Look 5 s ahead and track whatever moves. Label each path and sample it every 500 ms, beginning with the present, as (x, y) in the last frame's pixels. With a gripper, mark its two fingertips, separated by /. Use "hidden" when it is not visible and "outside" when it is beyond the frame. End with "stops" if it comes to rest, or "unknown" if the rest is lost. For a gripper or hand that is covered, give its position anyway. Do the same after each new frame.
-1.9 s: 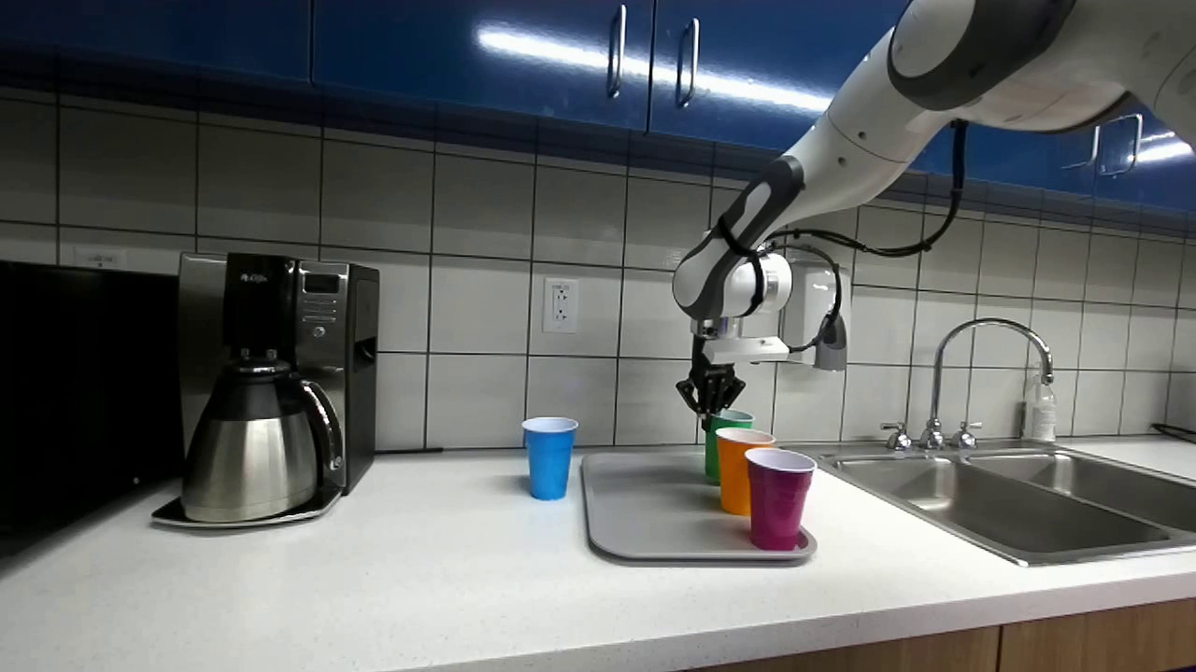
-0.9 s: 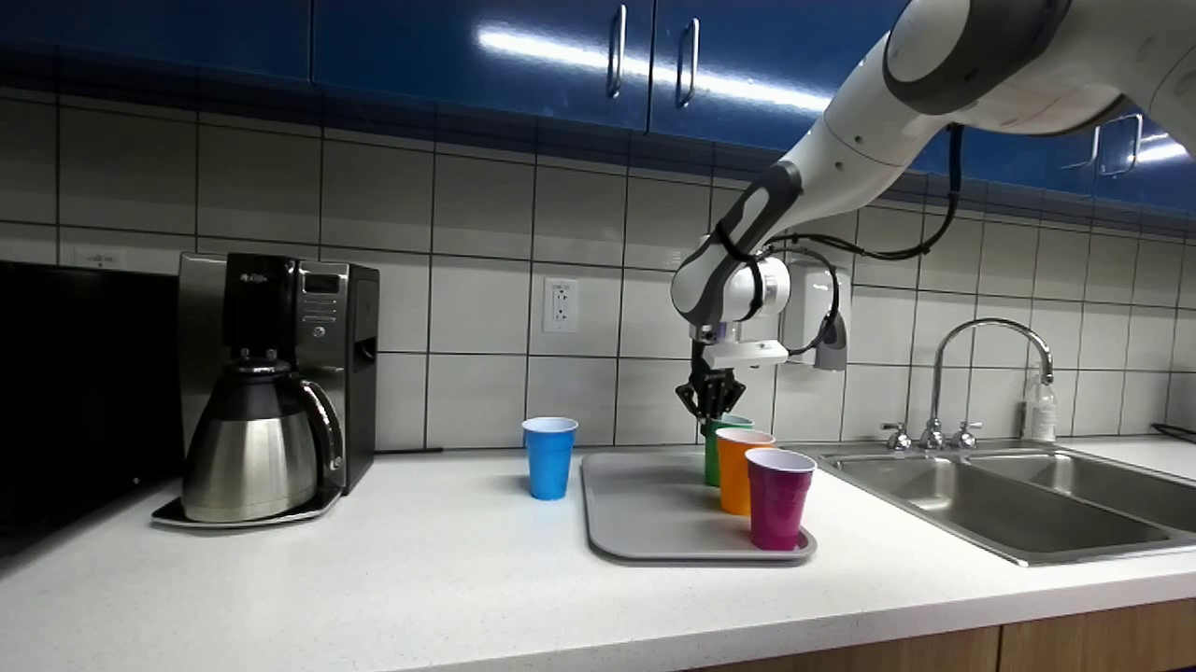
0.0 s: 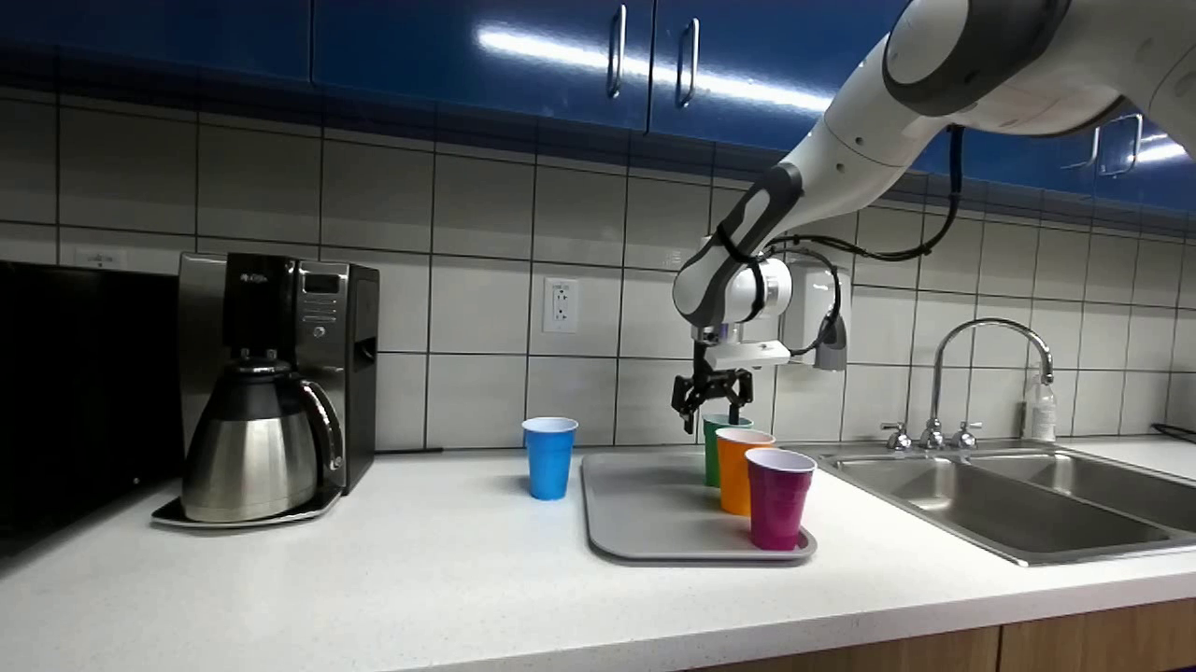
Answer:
gripper: (731, 425)/(692, 433) (731, 421)/(691, 429) (727, 399)/(687, 404) (722, 391)/(682, 396) (724, 388)/(682, 391) (721, 390)/(676, 392) (708, 390)/(661, 391) (702, 393)/(654, 393) (689, 396)/(638, 395) stops

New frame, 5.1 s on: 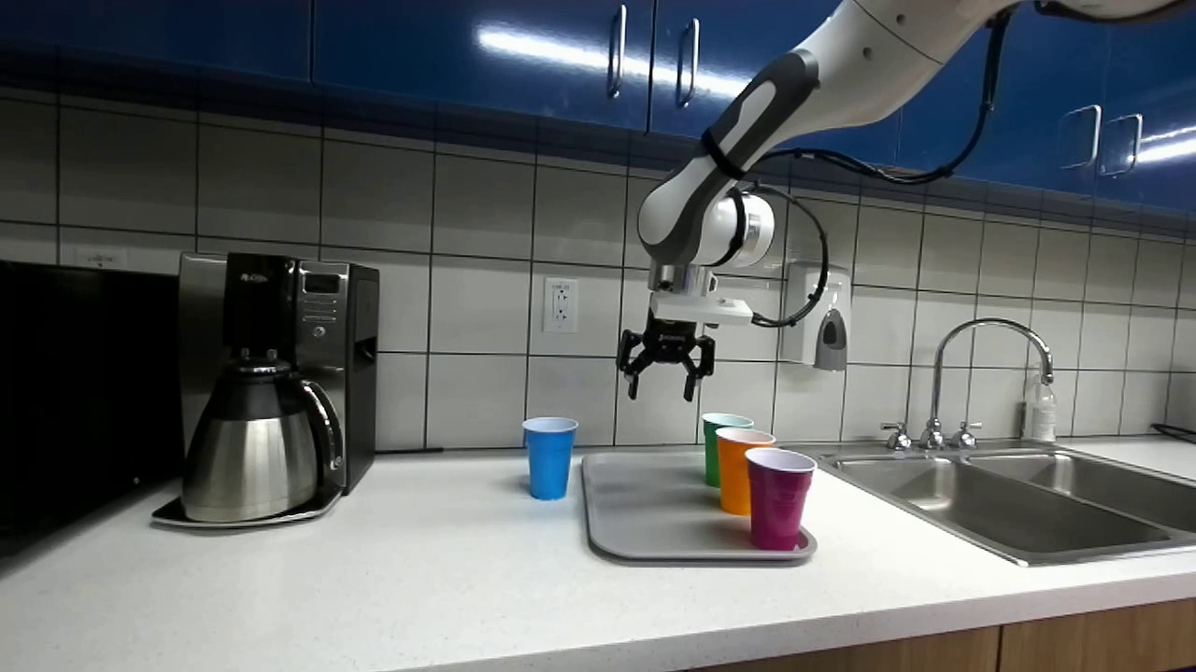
gripper: (685, 399)/(635, 398) (667, 396)/(617, 396) (649, 397)/(599, 399) (624, 396)/(576, 399) (611, 404)/(563, 407) (607, 411)/(560, 416) (610, 421)/(562, 427) (610, 430)/(562, 438) (598, 438)/(568, 442) (582, 441)/(579, 441) (581, 439)/(578, 440)

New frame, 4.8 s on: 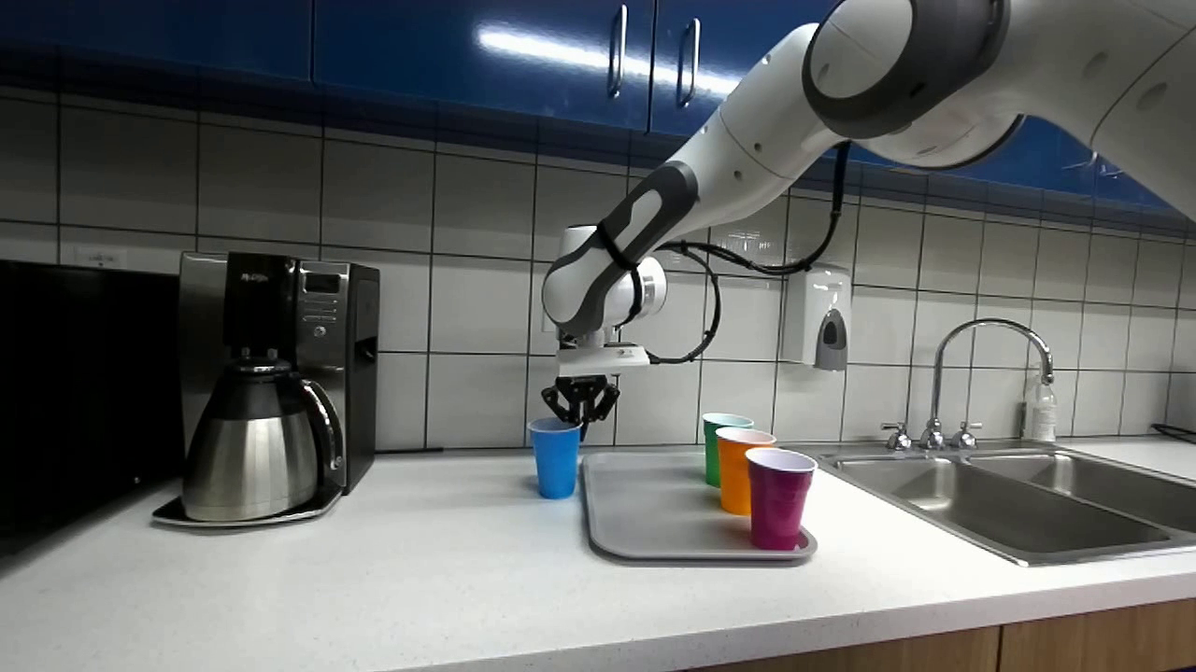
blue plastic cup: (555, 457) (553, 455) (548, 442) (551, 425) (571, 419) (590, 422) (609, 427) (616, 434) (621, 440) (623, 447) (628, 452)
gripper: (581, 440)/(578, 440) (579, 437)/(576, 438) (574, 426)/(571, 427) (575, 409)/(572, 409) (594, 402)/(592, 403) (618, 405)/(615, 405) (633, 412)/(630, 412) (641, 416)/(638, 417) (645, 424)/(642, 424) (647, 431)/(644, 431) (653, 435)/(644, 436)

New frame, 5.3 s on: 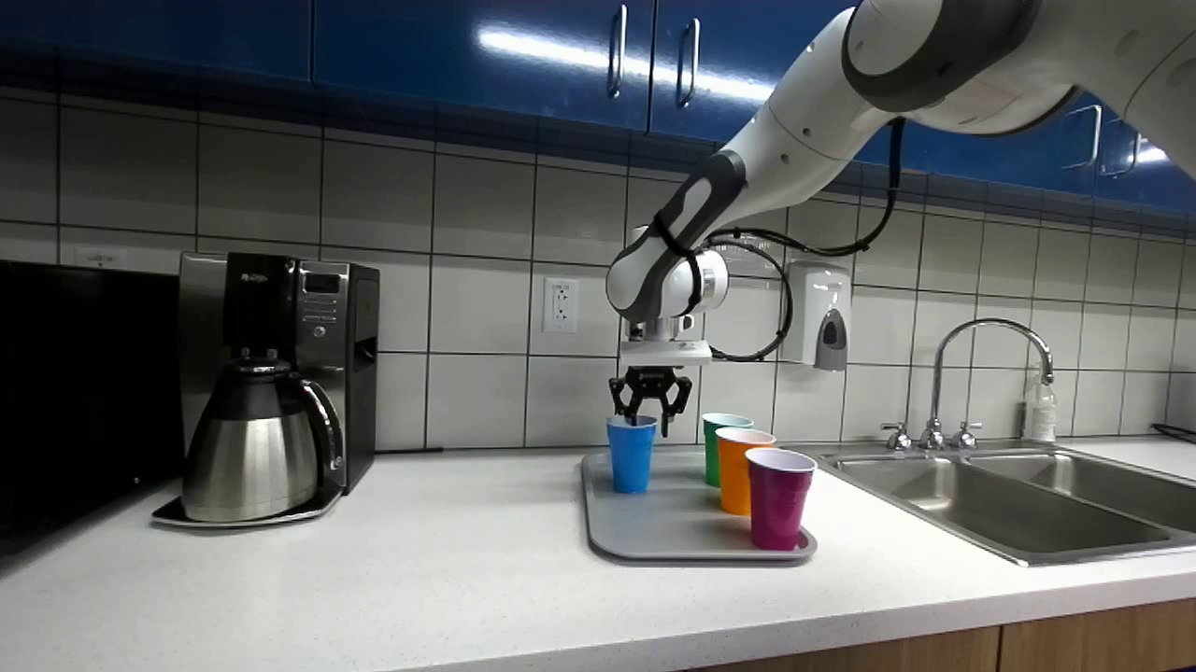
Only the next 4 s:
gripper: (663, 434)/(636, 436) (676, 428)/(628, 430) (678, 414)/(630, 416) (676, 397)/(628, 398) (679, 382)/(630, 382) (686, 374)/(636, 373) (705, 371)/(653, 370) (728, 376)/(673, 375) (741, 389)/(683, 389)

